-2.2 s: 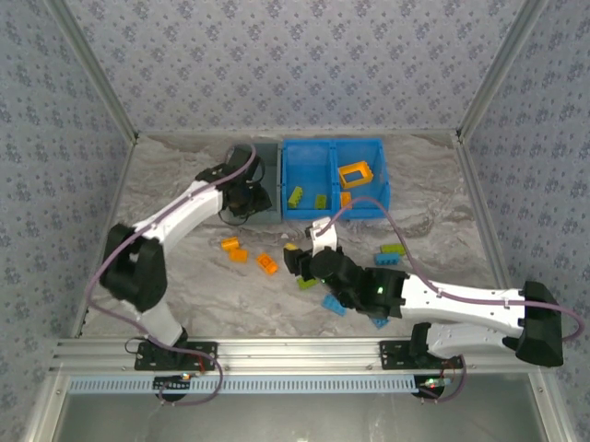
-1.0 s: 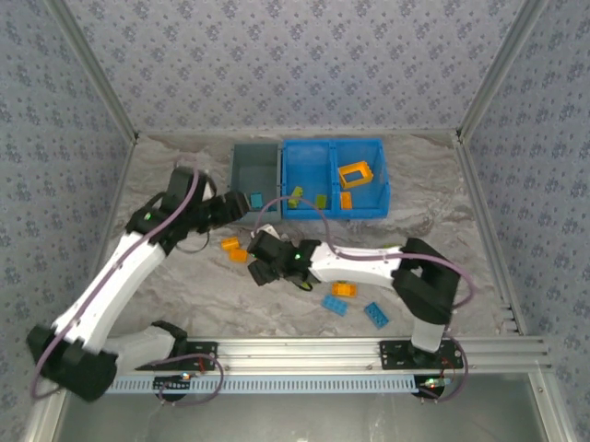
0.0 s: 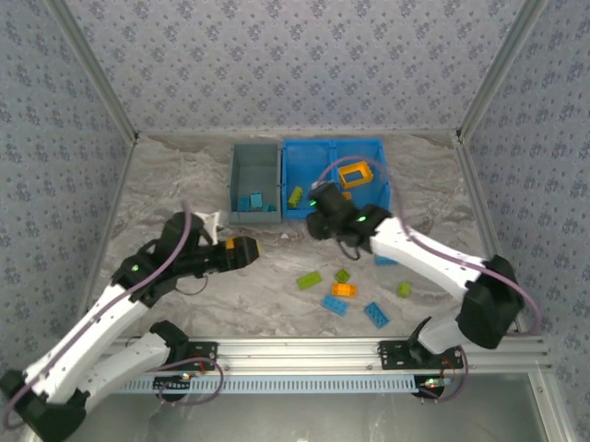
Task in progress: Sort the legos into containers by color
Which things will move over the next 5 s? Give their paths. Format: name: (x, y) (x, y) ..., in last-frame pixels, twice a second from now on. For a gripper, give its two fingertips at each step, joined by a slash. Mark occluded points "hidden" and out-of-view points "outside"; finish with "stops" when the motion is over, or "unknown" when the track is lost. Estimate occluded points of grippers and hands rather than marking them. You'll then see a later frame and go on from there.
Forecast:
long green brick: (309, 280) (309, 280) (309, 280) (309, 280) (309, 280) hidden hidden hidden (308, 201) stops
robot's left gripper: (237, 255)/(259, 249) (297, 238)/(322, 240) (303, 253)/(327, 263) (295, 274)/(315, 294) (298, 278)/(312, 296) (303, 277)/(309, 286) (301, 200)/(311, 205) (304, 198)/(315, 200) (301, 196)/(319, 198) (288, 188)/(312, 193) (205, 240)/(231, 240)
robot's right gripper: (313, 224)/(324, 221) (359, 187)/(369, 188) (351, 192)/(366, 194) (357, 172)/(378, 174) (360, 240)/(381, 240) (361, 246)/(382, 246) (348, 228)/(368, 225) (332, 227)/(352, 223) (335, 230)/(356, 226) (349, 247)/(370, 246) (274, 271)/(297, 256)

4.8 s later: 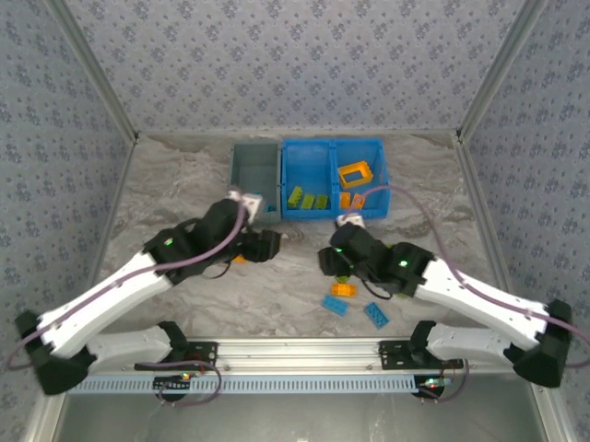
small orange brick: (238, 255) (238, 255) hidden hidden hidden hidden hidden (362, 189) stops
robot's left gripper: (252, 232)/(276, 238) (168, 254)/(195, 248) (167, 258)/(194, 251) (172, 256)/(199, 250) (223, 244)/(249, 245) (300, 234)/(325, 242) (326, 228)/(351, 238) (329, 233)/(354, 245) (322, 258)/(345, 277) (317, 297)/(322, 329) (324, 287)/(324, 320)
robot's right gripper: (325, 256)/(349, 251) (235, 273)/(258, 249) (232, 263)/(247, 245) (237, 262)/(244, 253) (280, 252)/(287, 245) (356, 188)/(367, 187) (356, 187)/(365, 186) (352, 181)/(369, 180) (368, 172)/(393, 174) (368, 240)/(394, 243) (365, 246)/(389, 250)

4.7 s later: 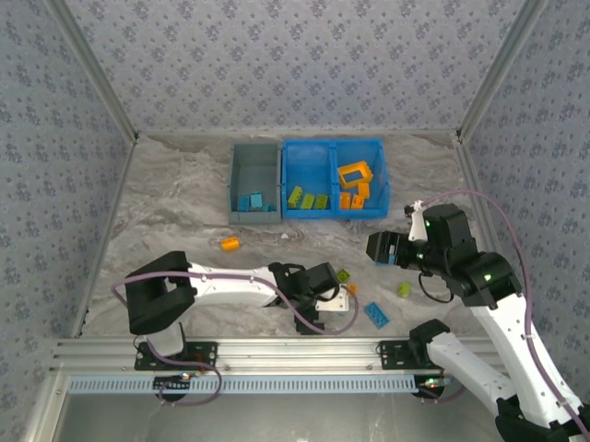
long blue brick: hidden hidden (332, 299) (313, 267) (295, 238) (279, 219) (262, 201) (263, 203) hidden (263, 203) (263, 203)
robot's left gripper: (318, 291)/(320, 326) (331, 287)/(330, 316) (336, 298)/(334, 315) (332, 302)/(332, 311) (282, 225)/(289, 232) (255, 199)/(265, 199) (254, 201)/(271, 199) (246, 186)/(267, 182) (268, 218)/(291, 227) (282, 277)/(303, 294) (284, 276)/(305, 293)
robot's right gripper: (369, 244)/(393, 248) (365, 245)/(389, 249) (365, 245)/(389, 249) (366, 245)/(390, 249) (313, 244)/(335, 233) (239, 254)/(261, 230) (242, 248)/(268, 226) (275, 237)/(304, 221) (329, 244)/(360, 239) (333, 278)/(356, 269) (339, 278)/(348, 274)

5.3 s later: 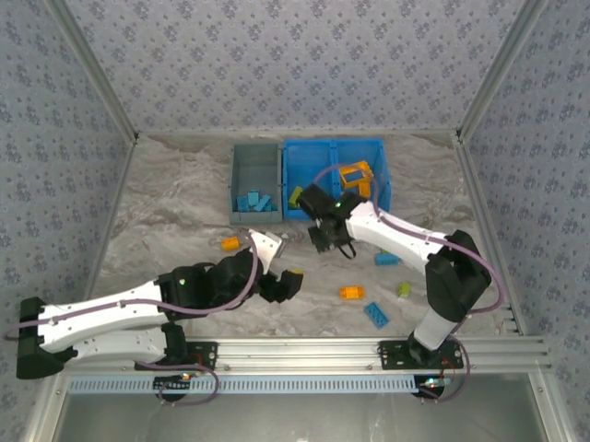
robot's left gripper: (274, 257)/(299, 273) (255, 218)/(286, 225) (259, 223)/(290, 231) (279, 232)/(306, 245) (351, 284)/(352, 322) (383, 293)/(373, 328) (383, 307)/(373, 333) (380, 316)/(376, 327) (352, 247)/(355, 258) (261, 176)/(272, 179) (256, 177)/(266, 176)
robot's right gripper: (324, 244)/(335, 240) (306, 183)/(316, 182) (305, 186)/(321, 184) (304, 155)/(325, 153) (367, 215)/(396, 217) (390, 244)/(419, 249) (399, 247)/(427, 254) (397, 249)/(425, 256) (383, 236)/(408, 239) (280, 240)/(304, 226) (251, 239)/(276, 223)

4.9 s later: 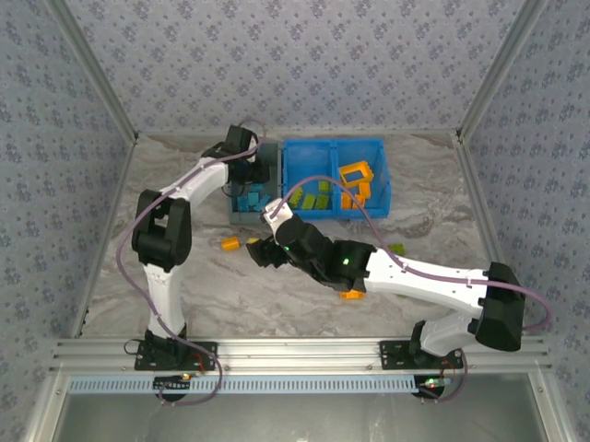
rounded orange brick: (230, 243) (230, 243) (230, 243) hidden hidden hidden hidden hidden hidden (370, 203) (370, 203)
robot's left gripper: (255, 176)/(265, 175) (257, 180)/(273, 176) (229, 162)/(254, 154) (165, 225)/(197, 215) (151, 260)/(183, 250) (161, 257)/(191, 249) (207, 232)/(236, 230) (293, 232)/(326, 248) (305, 228)/(338, 247) (305, 228)/(337, 247) (317, 227)/(347, 250)
robot's right gripper: (253, 240)/(277, 224) (249, 239)/(274, 223) (239, 247)/(265, 229) (217, 258)/(247, 245) (221, 248)/(243, 241) (229, 251)/(244, 246) (307, 212)/(324, 212) (360, 200)/(375, 207) (365, 188)/(376, 199) (363, 187)/(378, 204) (381, 168)/(398, 187)

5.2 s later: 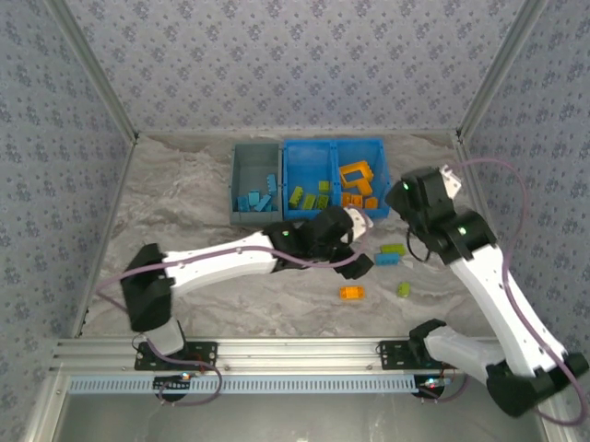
long blue brick: (387, 259) (387, 259) (387, 259) hidden hidden hidden hidden hidden hidden hidden (265, 174)
robot's left gripper: (343, 234)/(367, 260) (369, 246)/(382, 270) (379, 255)/(386, 268) (382, 261)/(384, 268) (359, 259)/(362, 265) (267, 182)/(273, 184) (257, 173)/(263, 173) (253, 180)/(265, 179) (249, 164)/(271, 161) (285, 230)/(307, 247) (289, 273)/(306, 298)
robot's right gripper: (399, 192)/(421, 209) (415, 240)/(441, 256) (413, 248)/(438, 263) (410, 249)/(434, 264) (404, 244)/(428, 258) (328, 233)/(353, 231) (254, 241)/(280, 226) (270, 243)/(298, 230) (343, 248)/(374, 249) (351, 274)/(375, 289) (347, 278)/(361, 305)

